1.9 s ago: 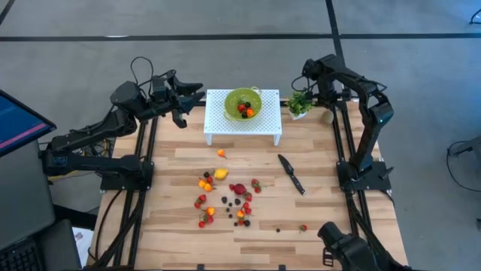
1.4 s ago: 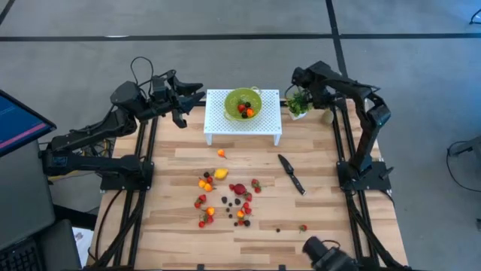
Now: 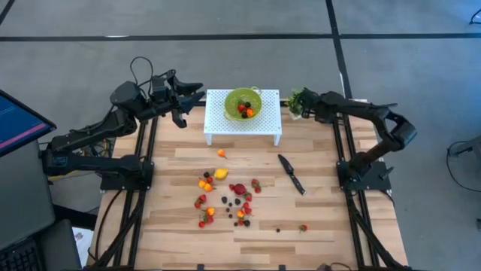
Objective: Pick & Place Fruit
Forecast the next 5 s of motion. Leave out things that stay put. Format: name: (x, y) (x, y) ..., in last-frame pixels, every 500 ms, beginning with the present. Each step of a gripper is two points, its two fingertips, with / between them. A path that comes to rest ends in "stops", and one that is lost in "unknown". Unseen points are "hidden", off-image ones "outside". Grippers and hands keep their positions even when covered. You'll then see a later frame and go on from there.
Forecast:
robot's right gripper: (323, 118)/(323, 118) (329, 118)/(329, 118) (329, 117)/(329, 117) (326, 125)/(326, 125) (332, 113)/(332, 113) (318, 101)/(318, 101) (321, 100)/(321, 100) (322, 88)/(322, 88) (323, 98)/(323, 98) (321, 103)/(321, 103) (315, 98)/(315, 98)

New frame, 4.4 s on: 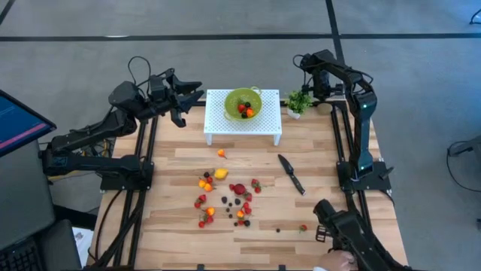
robot's right gripper: (322, 102)/(322, 102) (313, 97)/(313, 97) (318, 99)/(318, 99) (321, 113)/(321, 113) (319, 102)/(319, 102) (316, 99)/(316, 99) (318, 103)/(326, 107) (318, 112)/(325, 118) (315, 105)/(322, 112) (315, 105)/(322, 112) (318, 111)/(326, 116)

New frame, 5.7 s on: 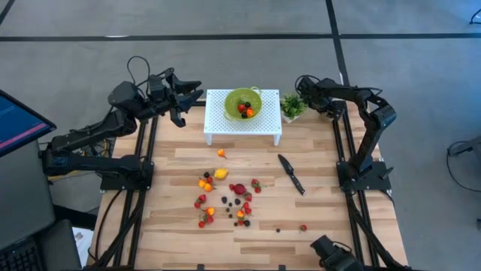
brown kiwi: hidden (327, 125) (328, 125) (328, 124) (327, 124) (326, 124) (326, 125) (324, 126) (323, 126) (323, 122) (305, 108)
robot's right gripper: (320, 109)/(328, 114) (318, 112)/(326, 115) (326, 115)/(334, 116) (327, 125)/(335, 123) (323, 124)/(331, 120) (321, 126)/(330, 122) (320, 126)/(330, 122) (317, 129)/(329, 124) (317, 132)/(326, 127) (318, 127)/(327, 122) (302, 115)/(312, 111)

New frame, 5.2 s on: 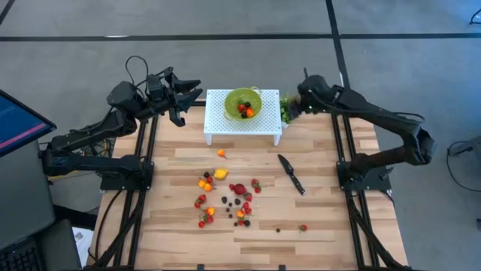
brown kiwi: (295, 102) (273, 96) (253, 95) (252, 98) (251, 102) stops
small plant in white pot: (288, 112) (288, 112) (288, 112) (288, 112) (288, 112) (288, 112) (288, 112) (287, 112) (287, 112) (290, 113) (301, 116)
robot's right gripper: (288, 106)/(296, 102) (256, 94)/(263, 89) (245, 100)/(252, 95) (247, 100)/(256, 93) (278, 108)/(289, 99) (291, 109)/(303, 104) (290, 106)/(301, 104) (284, 107)/(293, 105) (289, 108)/(290, 108) (294, 110)/(294, 110) (305, 111)/(305, 111)

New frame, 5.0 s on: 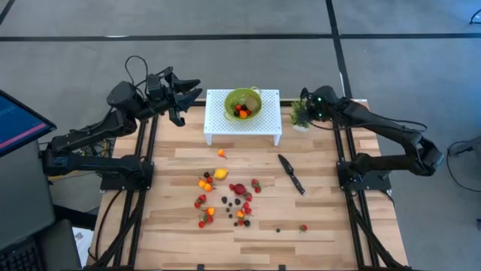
robot's right gripper: (305, 111)/(305, 111) (307, 112)/(308, 112) (304, 110)/(313, 108) (302, 97)/(310, 93) (290, 126)/(292, 118) (278, 152)/(277, 144) (264, 169)/(263, 161) (270, 200)/(269, 192) (295, 225)/(294, 218) (302, 238)/(300, 231) (299, 239)/(297, 232)

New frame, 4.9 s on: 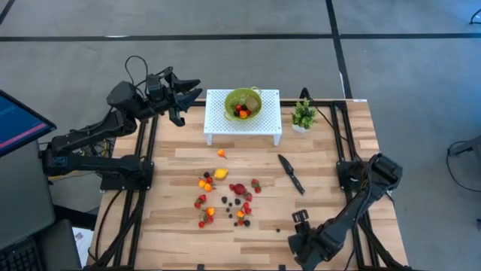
robot's right gripper: (299, 239)/(297, 233) (300, 235)/(299, 233) (299, 231)/(299, 231) (282, 202)/(282, 201) (253, 152)/(253, 152) (239, 117)/(239, 117) (238, 110)/(238, 110) (241, 113)/(242, 110) (243, 120)/(244, 116) (249, 160)/(248, 157) (265, 187)/(265, 186)

